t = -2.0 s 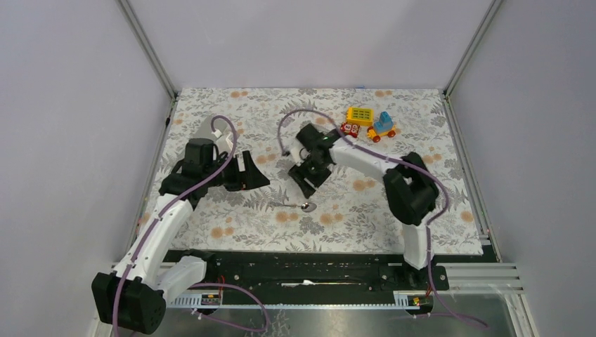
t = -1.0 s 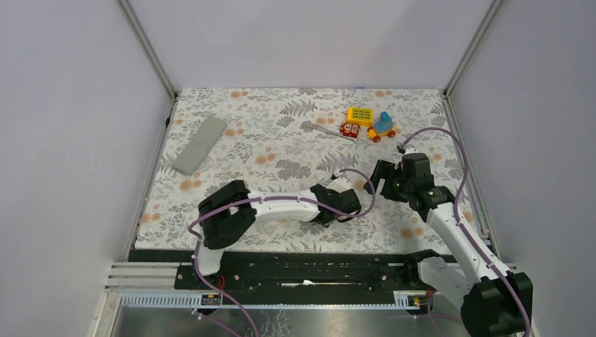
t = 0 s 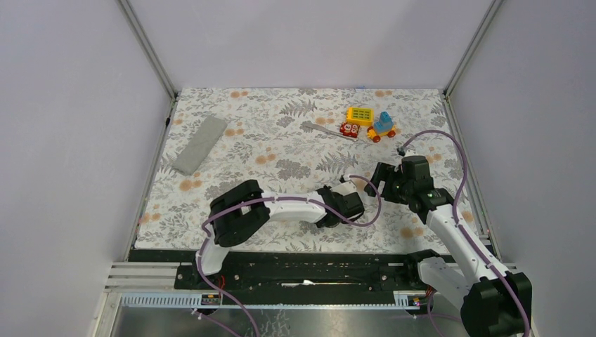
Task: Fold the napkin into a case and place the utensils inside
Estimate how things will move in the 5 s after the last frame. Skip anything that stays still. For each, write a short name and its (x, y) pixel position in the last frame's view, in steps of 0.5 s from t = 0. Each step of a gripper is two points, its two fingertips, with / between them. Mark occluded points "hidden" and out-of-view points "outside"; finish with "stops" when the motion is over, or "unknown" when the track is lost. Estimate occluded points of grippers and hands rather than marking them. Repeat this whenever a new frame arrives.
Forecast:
silver spoon: hidden (282, 135) (239, 117) (222, 114) (209, 119) (208, 127) hidden hidden hidden hidden hidden
robot's left gripper: (309, 202)/(309, 202) (283, 138)/(283, 138) (250, 107)/(250, 107) (230, 104)/(230, 104) (217, 108)/(217, 108) (218, 121)/(218, 121) (215, 119)/(215, 119) (214, 119)/(214, 119) (207, 126)/(207, 126) (204, 133)/(204, 133) (204, 135)/(204, 135)
robot's right gripper: (365, 188)/(385, 193) (358, 195)/(379, 201) (346, 182)/(366, 188) (336, 188)/(357, 194) (329, 188)/(350, 192) (316, 180)/(337, 183) (303, 175)/(323, 177) (304, 177)/(324, 180) stops

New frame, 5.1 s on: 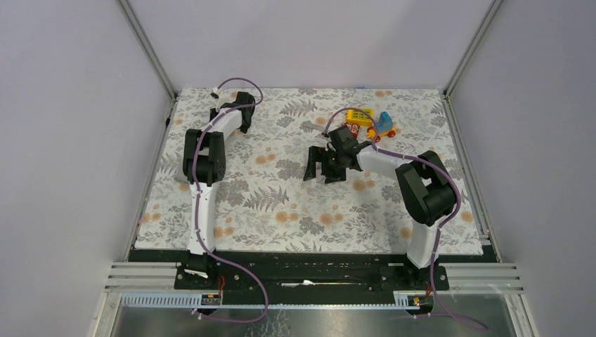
silver fork: (329, 131) (329, 131) (329, 131) (329, 131) (328, 135) (321, 161) (304, 200) (309, 197) (310, 197) stops
robot's left gripper: (204, 135)/(204, 135) (204, 139)/(209, 139) (220, 126)/(235, 120) (257, 179)/(270, 173) (260, 181)/(271, 175) (260, 185)/(270, 176) (275, 216)/(285, 201) (291, 226)/(303, 211) (301, 210)/(309, 199) (300, 187)/(308, 175) (293, 184)/(307, 176)
robot's right gripper: (305, 179)/(325, 182) (308, 178)/(329, 179) (320, 161)/(342, 155) (315, 137)/(332, 127) (323, 140)/(337, 134) (323, 161)/(328, 161) (295, 185)/(311, 186) (312, 173)/(331, 170) (311, 182)/(322, 183) (315, 191)/(323, 194) (312, 191)/(323, 195)

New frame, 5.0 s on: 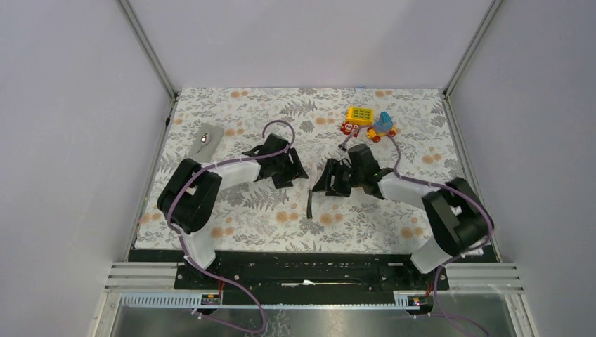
silver fork: (309, 193) (309, 193) (309, 193) (309, 193) (293, 188) (272, 175) (240, 148) (215, 132) (216, 130) (224, 128) (229, 128)
robot's left gripper: (293, 185)/(307, 178) (295, 187)/(312, 188) (304, 190)/(315, 192) (308, 191)/(315, 193) (300, 191)/(300, 191) (279, 172)/(280, 172) (239, 142)/(240, 143) (216, 116)/(217, 116) (220, 118)/(221, 118) (222, 119)/(222, 119) (223, 110)/(235, 111)
robot's right gripper: (314, 189)/(326, 193) (338, 194)/(355, 195) (340, 198)/(357, 198) (341, 198)/(358, 197) (342, 199)/(359, 198) (341, 202)/(358, 201) (335, 205)/(354, 204) stops

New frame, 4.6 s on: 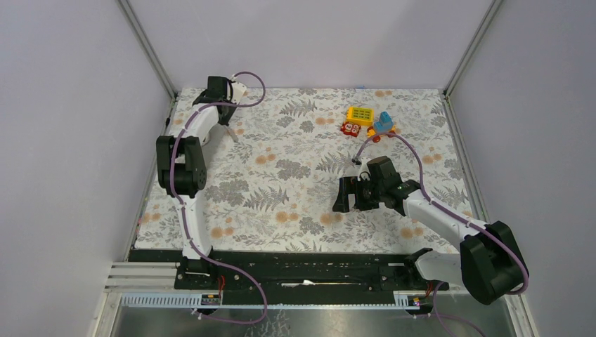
silver fork: (228, 128) (229, 127) (231, 126) (234, 123) (235, 126) (279, 163) stops
robot's left gripper: (222, 120)/(222, 120) (227, 109)/(238, 107) (234, 130)/(241, 124) (232, 133)/(238, 129) (238, 132)/(239, 131) (277, 171)/(281, 170) (274, 177)/(286, 178) (270, 172)/(282, 173) (272, 170)/(282, 171) (273, 169)/(281, 169) (276, 168)/(282, 168)

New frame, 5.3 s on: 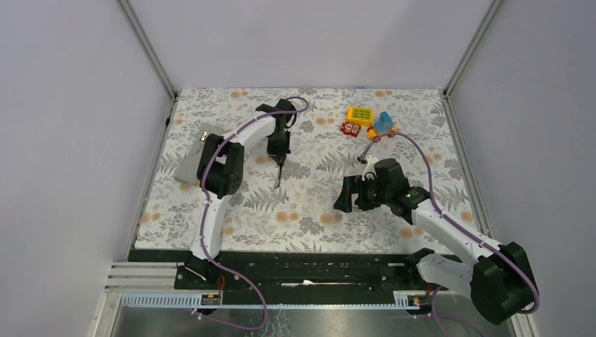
silver fork: (280, 167) (273, 168) (266, 162) (248, 150) (227, 134) (218, 130) (216, 131) (216, 132) (215, 134) (213, 137) (211, 140)
robot's left gripper: (281, 164)/(281, 164) (274, 165)/(274, 165) (267, 158)/(267, 158) (251, 145)/(251, 145) (228, 121)/(228, 121) (223, 125)/(223, 125) (221, 123)/(221, 123) (221, 123)/(221, 123) (220, 126)/(220, 126) (219, 133)/(219, 133) (217, 140)/(217, 140)

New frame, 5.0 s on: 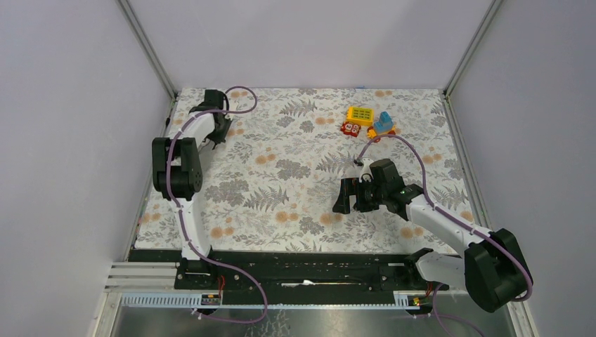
silver fork: (210, 141) (207, 146) (204, 151) (205, 151) (210, 150) (210, 150) (210, 151) (210, 152) (210, 152) (210, 156) (210, 160)
folded grey napkin: (198, 156) (198, 158) (197, 159) (197, 159) (197, 159) (197, 160) (197, 161) (197, 161) (197, 161) (198, 165) (199, 170)
robot's left gripper: (217, 142)/(217, 142) (209, 149)/(209, 149) (208, 155)/(208, 155) (208, 137)/(217, 139) (217, 135)/(226, 136) (217, 136)/(224, 137) (213, 137)/(221, 139) (215, 138)/(221, 139) (215, 140)/(221, 141) (214, 140)/(219, 141) (213, 149)/(218, 150)

